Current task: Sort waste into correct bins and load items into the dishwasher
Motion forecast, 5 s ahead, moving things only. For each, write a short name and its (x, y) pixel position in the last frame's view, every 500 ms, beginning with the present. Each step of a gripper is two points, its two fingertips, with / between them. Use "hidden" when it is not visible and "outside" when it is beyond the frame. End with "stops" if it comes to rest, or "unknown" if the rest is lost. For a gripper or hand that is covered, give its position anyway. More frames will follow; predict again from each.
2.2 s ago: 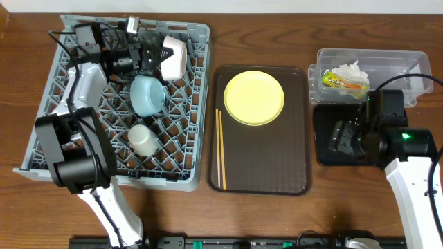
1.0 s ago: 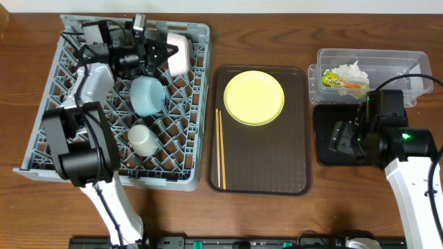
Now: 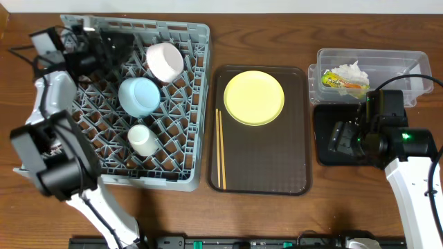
wooden chopstick: (222, 150) (222, 150) (222, 150) (222, 150) (222, 150) (223, 150) (223, 150) (223, 150) (228, 150) (235, 149) (236, 149)
robot's left gripper: (130, 45)/(131, 34) (149, 69)/(173, 59) (190, 122)/(226, 122) (209, 140)/(242, 140) (220, 147)/(250, 149) (219, 151)/(249, 153) (220, 149)/(250, 152) (223, 152)/(253, 155) (225, 152)/(249, 154) (228, 153)/(244, 155) (228, 155)/(245, 156)

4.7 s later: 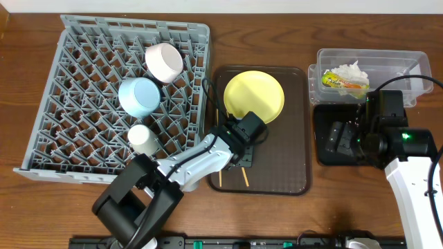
wooden chopstick: (237, 149) (235, 149) (235, 151) (212, 117) (196, 114) (195, 127) stops
wooden chopstick: (219, 148) (219, 148) (219, 148) (219, 148) (219, 148) (219, 148) (219, 148) (219, 148) (219, 149) (219, 150) (207, 120)
yellow plate: (254, 98) (254, 98) (265, 94) stops
robot's left gripper: (228, 155)/(245, 157) (233, 154)/(240, 155) (234, 156)/(235, 156) (215, 124)/(216, 124) (193, 119)/(194, 119) (182, 120)/(195, 122) (200, 120)/(218, 123) (219, 140)/(236, 141) (216, 148)/(228, 147) (219, 150)/(220, 150) (213, 120)/(214, 120)

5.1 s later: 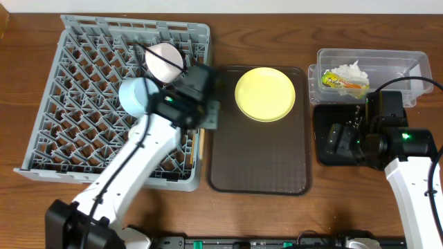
wooden chopstick: (204, 114) (194, 121) (188, 124) stops
yellow plate: (265, 94) (265, 94) (265, 94) (265, 94) (265, 95) (257, 103) (249, 116) (255, 121) (253, 120) stops
robot's left gripper: (203, 114)/(203, 114) (184, 110)/(186, 110) (186, 98)/(206, 101) (244, 93)/(265, 107) (266, 113)/(281, 131) (264, 128)/(268, 133) (270, 132)/(270, 133) (264, 98)/(264, 98) (248, 104)/(261, 111) (258, 130)/(280, 145) (268, 143)/(269, 144)

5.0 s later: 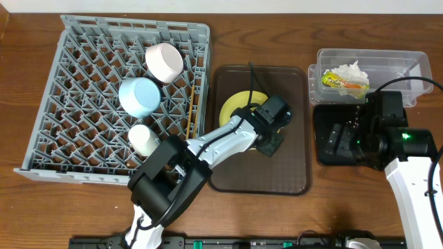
yellow plate: (250, 120) (254, 127) (256, 134) (252, 131) (253, 130) (253, 130) (253, 130) (251, 129) (247, 127) (242, 125) (243, 123)
robot's left gripper: (267, 143)/(269, 145) (269, 144)/(270, 144) (267, 108)/(267, 108) (254, 110)/(255, 110) (253, 112)/(253, 112) (252, 109)/(253, 109) (270, 142)/(279, 150) (271, 150)/(280, 161) (267, 148)/(277, 158) (260, 146)/(261, 147) (258, 149)/(258, 149)
robot's right gripper: (329, 142)/(361, 155) (329, 142)/(361, 155) (329, 142)/(361, 155) (329, 143)/(361, 155) (329, 143)/(361, 156) (347, 152)/(384, 168) (358, 154)/(396, 172) stops

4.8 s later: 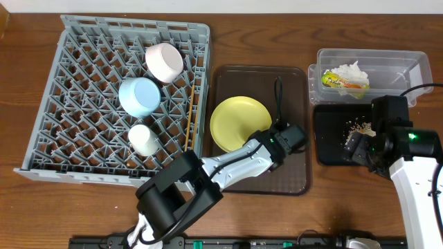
yellow plate: (241, 125) (246, 118) (224, 79) (203, 77) (192, 87) (195, 90) stops
robot's left gripper: (260, 147)/(260, 148) (270, 137)/(270, 137) (249, 97)/(250, 97) (214, 77)/(215, 77) (196, 76)/(196, 76) (159, 77)/(172, 67) (125, 128)/(154, 116) (129, 146)/(164, 143) (115, 162)/(155, 160) stops
robot's right gripper: (356, 154)/(393, 172) (356, 154)/(393, 172) (356, 154)/(393, 172) (356, 154)/(393, 172) (356, 154)/(393, 172) (352, 148)/(389, 166) (306, 118)/(337, 120) (324, 136)/(360, 141) (338, 153)/(378, 158) (335, 164)/(374, 169) (336, 149)/(376, 150)

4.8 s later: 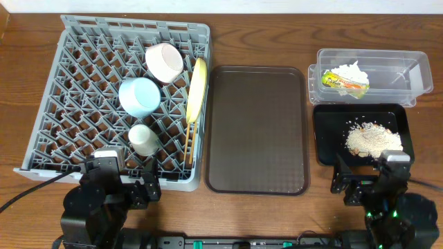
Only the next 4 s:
robot's left gripper: (114, 163)/(154, 161) (115, 163)/(155, 161) (115, 163)/(155, 161) (115, 163)/(155, 161) (113, 163)/(154, 161) (122, 145)/(158, 144) (129, 142)/(163, 141) stops
robot's right gripper: (338, 156)/(378, 158) (333, 137)/(372, 136) (322, 142)/(358, 142) stops

